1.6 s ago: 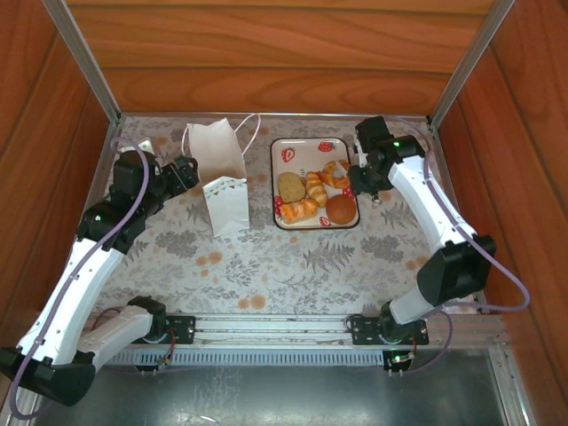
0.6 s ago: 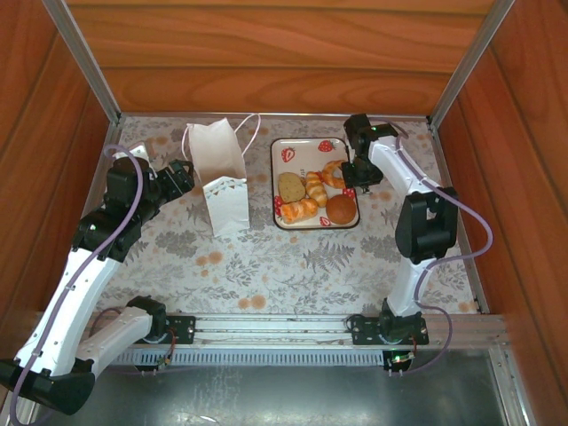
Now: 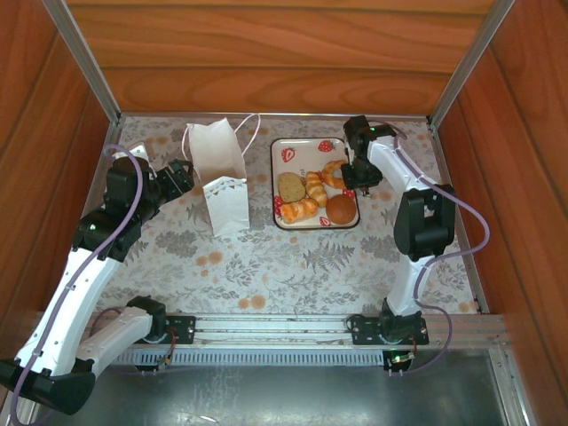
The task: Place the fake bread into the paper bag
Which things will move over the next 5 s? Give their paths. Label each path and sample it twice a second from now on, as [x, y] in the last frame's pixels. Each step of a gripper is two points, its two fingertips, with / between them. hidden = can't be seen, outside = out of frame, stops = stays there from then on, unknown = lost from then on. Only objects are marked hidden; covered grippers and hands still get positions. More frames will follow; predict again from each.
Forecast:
ring-shaped bread: [336, 174] [341, 166] [345, 159] [351, 148] [350, 136] [331, 124] [285, 114] [249, 112] [227, 124] [214, 137] [214, 144]
robot's left gripper: [164, 176]/[190, 164] [164, 176]/[190, 164] [160, 177]/[186, 165] [171, 174]/[198, 163] [182, 168]/[202, 160] [189, 166]/[200, 162] [195, 164]/[195, 164] stops
robot's right gripper: [352, 188]/[366, 186] [355, 187]/[365, 185] [360, 179]/[369, 178] [373, 170]/[383, 169] [377, 169]/[387, 168] [370, 158]/[381, 156] [332, 145]/[342, 141] [288, 141]/[297, 135] [266, 149]/[276, 143] [253, 160]/[262, 153] [252, 163]/[261, 157]

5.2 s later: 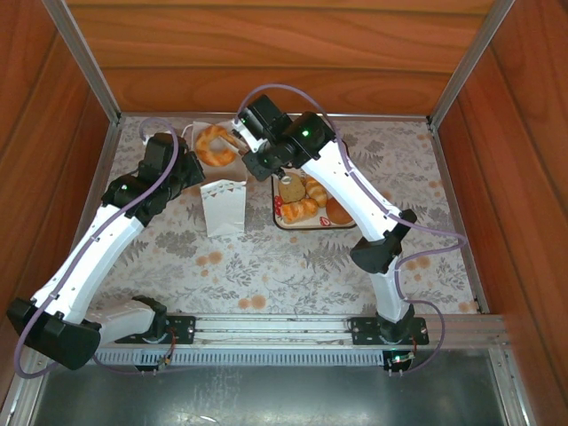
ring-shaped bread: [216, 146] [214, 158] [212, 169] [211, 177] stops
robot's left gripper: [193, 164]/[193, 163] [192, 164]/[192, 164] [192, 164]/[192, 164] [192, 164]/[192, 164] [191, 165]/[192, 164] [188, 166]/[190, 166] [178, 168]/[190, 163] [166, 174]/[189, 163] [159, 178]/[186, 166] stops
robot's right gripper: [254, 165]/[263, 159] [255, 169]/[267, 160] [256, 169]/[270, 158] [258, 162]/[274, 151] [273, 155]/[289, 144] [315, 160]/[335, 150] [349, 188]/[368, 183] [340, 196]/[358, 193] [333, 199]/[350, 196] [328, 203]/[345, 199] [325, 204]/[342, 200]

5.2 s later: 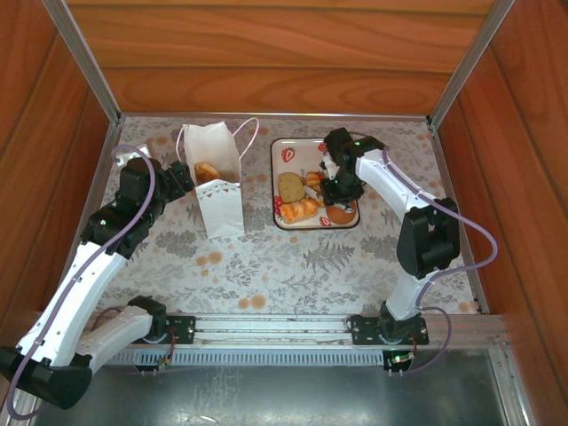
long striped bread roll: [316, 189] [316, 189] [317, 189] [319, 176] [314, 145] [296, 117] [242, 106] [221, 120] [209, 139] [212, 146] [220, 155]
robot's left gripper: [158, 178]/[185, 165] [159, 178]/[186, 166] [159, 178]/[187, 166] [168, 176]/[194, 165] [175, 172]/[198, 163] [179, 170]/[191, 166] [184, 167]/[186, 166] stops
robot's right gripper: [326, 204]/[341, 201] [328, 207]/[341, 205] [330, 204]/[341, 202] [334, 193]/[345, 191] [338, 172]/[350, 169] [327, 160]/[340, 156] [281, 143]/[293, 136] [251, 156]/[262, 148] [242, 170]/[252, 162] [248, 174]/[257, 165] [248, 178]/[261, 164]

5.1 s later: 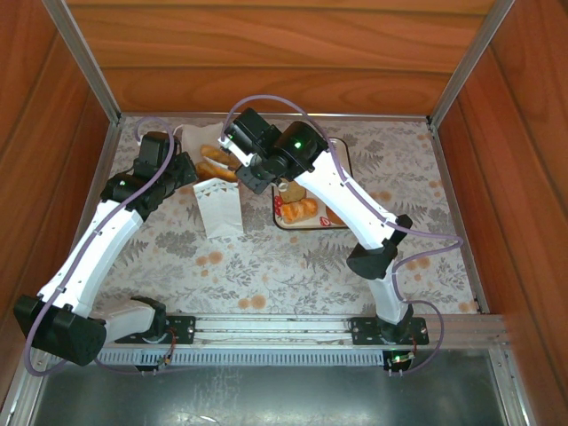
long striped bread roll: [221, 157] [223, 166] [226, 174] [227, 179] stops
robot's left gripper: [185, 166]/[186, 166] [185, 166]/[185, 165] [184, 166]/[184, 165] [181, 166]/[182, 166] [175, 167]/[186, 163] [167, 168]/[190, 159] [167, 172]/[193, 163] [165, 175]/[192, 166] stops
robot's right gripper: [248, 178]/[261, 164] [246, 177]/[259, 163] [254, 165]/[269, 152] [297, 157]/[315, 145] [346, 172]/[365, 166] [336, 194]/[352, 191] [326, 199]/[343, 195] [320, 198]/[336, 195] [320, 199]/[334, 197] [317, 200]/[330, 199] [318, 202]/[325, 202]

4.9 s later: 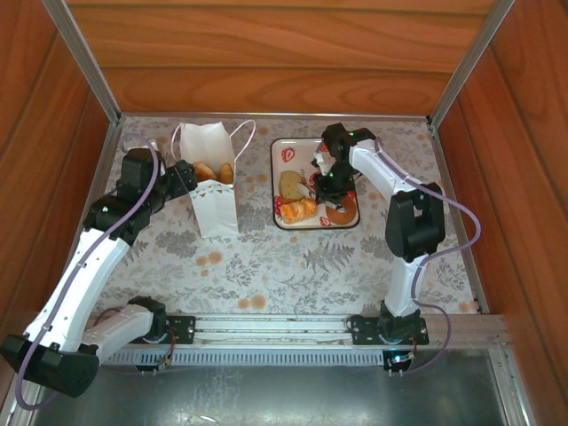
bread slice: [293, 186] [294, 184] [298, 176] [306, 156] [305, 129] [292, 107] [272, 97] [248, 97] [225, 102] [213, 120] [205, 138]
robot's left gripper: [166, 177]/[192, 167] [167, 177]/[193, 168] [166, 177]/[191, 167] [165, 169]/[191, 160] [160, 158]/[187, 149] [159, 162]/[178, 156] [166, 161]/[174, 159] [169, 161]/[173, 159] stops
robot's right gripper: [318, 203]/[325, 202] [319, 201]/[325, 200] [323, 196]/[329, 195] [332, 184]/[338, 182] [339, 167]/[346, 165] [331, 149]/[338, 146] [311, 144]/[318, 140] [300, 146]/[307, 142] [270, 146]/[277, 141] [254, 156]/[261, 152] [250, 169]/[256, 164]

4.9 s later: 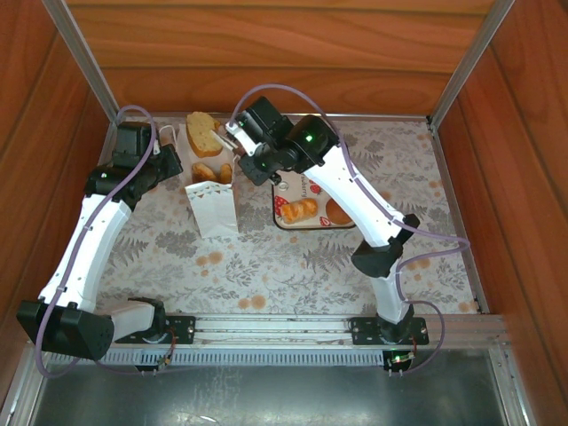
bread slice: [204, 135] [207, 144] [209, 154] [211, 163] [212, 171] [213, 179] stops
robot's left gripper: [172, 158]/[172, 158] [173, 158]/[173, 158] [174, 158]/[174, 158] [175, 158]/[175, 158] [177, 159]/[177, 158] [177, 159]/[179, 158] [171, 161]/[182, 157] [162, 165]/[181, 158] [154, 170]/[177, 162] [142, 173]/[166, 165] [137, 179]/[165, 173]
robot's right gripper: [250, 166]/[255, 162] [252, 173]/[258, 168] [252, 174]/[261, 166] [252, 175]/[263, 164] [250, 174]/[261, 163] [255, 158]/[268, 148] [283, 162]/[297, 151] [337, 176]/[353, 170] [337, 204]/[352, 196] [334, 215]/[346, 203] [341, 216]/[351, 200]

